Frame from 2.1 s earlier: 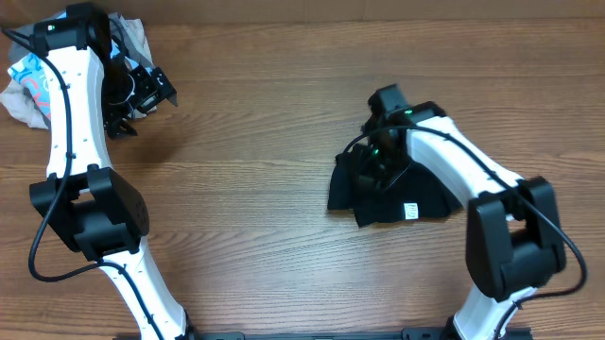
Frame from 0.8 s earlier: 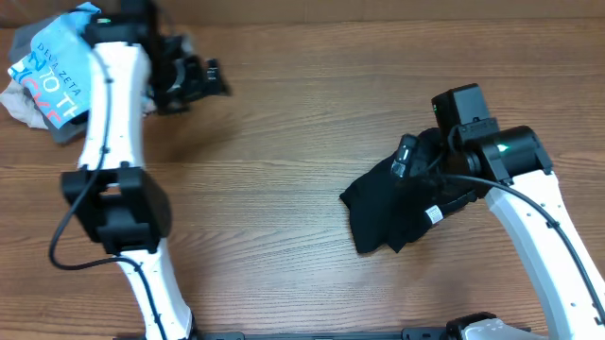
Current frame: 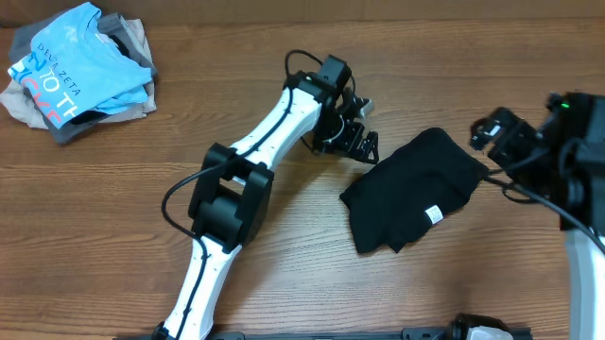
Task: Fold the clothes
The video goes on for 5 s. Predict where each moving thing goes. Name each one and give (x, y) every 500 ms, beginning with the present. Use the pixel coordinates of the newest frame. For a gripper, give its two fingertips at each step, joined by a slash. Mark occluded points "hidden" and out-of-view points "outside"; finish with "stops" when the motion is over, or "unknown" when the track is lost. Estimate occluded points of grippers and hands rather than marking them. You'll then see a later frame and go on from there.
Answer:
black folded garment: (412, 191) (413, 188) (414, 185) (370, 152) (306, 117) (293, 115) (293, 115) (310, 123) (301, 118) (247, 83) (188, 64)
robot's left gripper: (345, 150)/(379, 156) (365, 170)/(394, 177) (388, 181)/(388, 181) (347, 145)/(347, 145) (260, 131)/(268, 123) (253, 118)/(282, 97) (253, 101)/(283, 97) (291, 106)/(307, 108) (293, 106)/(293, 106) (235, 57)/(236, 57) (176, 33)/(177, 33)
robot's right gripper: (469, 129)/(510, 160) (474, 138)/(517, 167) (473, 143)/(516, 172) (472, 147)/(515, 176) (473, 143)/(517, 171) (469, 144)/(512, 171) (468, 144)/(511, 172) (467, 145)/(510, 173) stops

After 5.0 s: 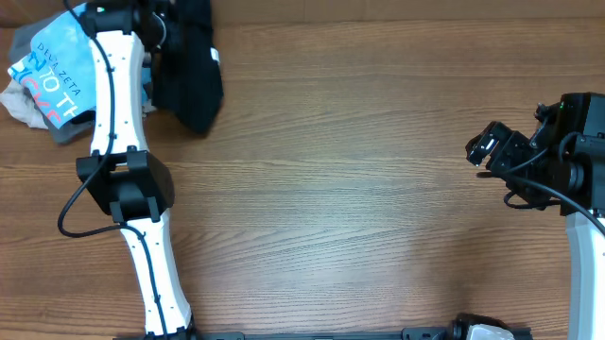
black folded garment: (188, 64) (133, 59) (98, 59) (84, 65) (80, 68) (79, 68) (84, 71) (88, 72) (86, 70) stops
robot's left gripper: (176, 33)/(177, 33) (99, 20)/(100, 20) (61, 25)/(63, 25) (27, 66)/(55, 52) (5, 70)/(29, 52) outside/(10, 15) (47, 60)/(56, 53) (43, 51)/(52, 42) (83, 21)/(96, 13) (85, 38)/(101, 27) outside
robot's right gripper: (466, 149)/(509, 176) (466, 150)/(509, 178) (465, 153)/(508, 181) (462, 155)/(504, 183) (461, 155)/(503, 183) (461, 155)/(503, 183) (458, 155)/(499, 183) (458, 155)/(499, 183) (457, 158)/(499, 185) (456, 160)/(499, 186) (459, 149)/(501, 175)

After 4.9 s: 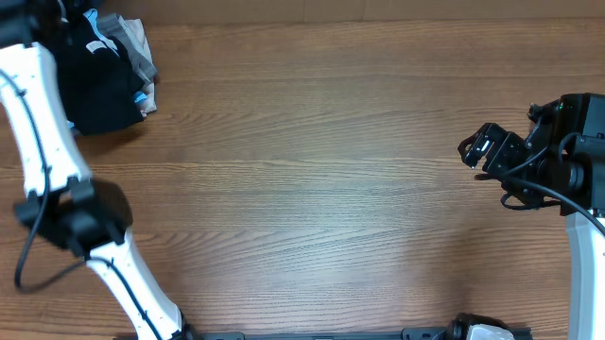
robot's left gripper: outside (43, 12)/outside (75, 151)/(157, 159) outside outside stops
robot's right gripper: (458, 150)/(500, 176) (469, 164)/(515, 187) (472, 220)/(523, 233) (482, 218)/(538, 228) (482, 217)/(535, 230) (482, 218)/(535, 231) (482, 219)/(534, 232) (476, 210)/(529, 221) (427, 195)/(475, 184) (411, 204)/(458, 187) (425, 197)/(475, 185)

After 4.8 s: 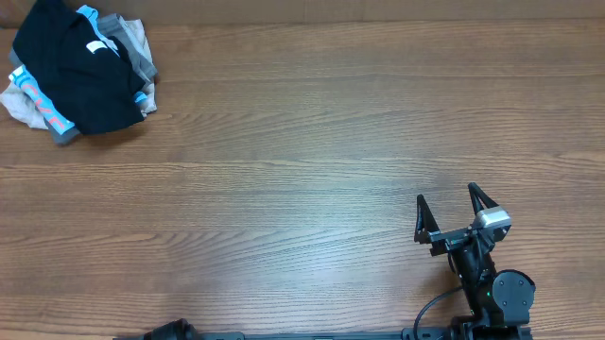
robot's left gripper: outside outside outside outside outside (109, 226)/(194, 249) (149, 186)/(209, 198) (152, 187)/(207, 191) (162, 198)/(212, 199) stops
robot's right gripper: (418, 199)/(467, 185) (434, 195)/(484, 189) stops

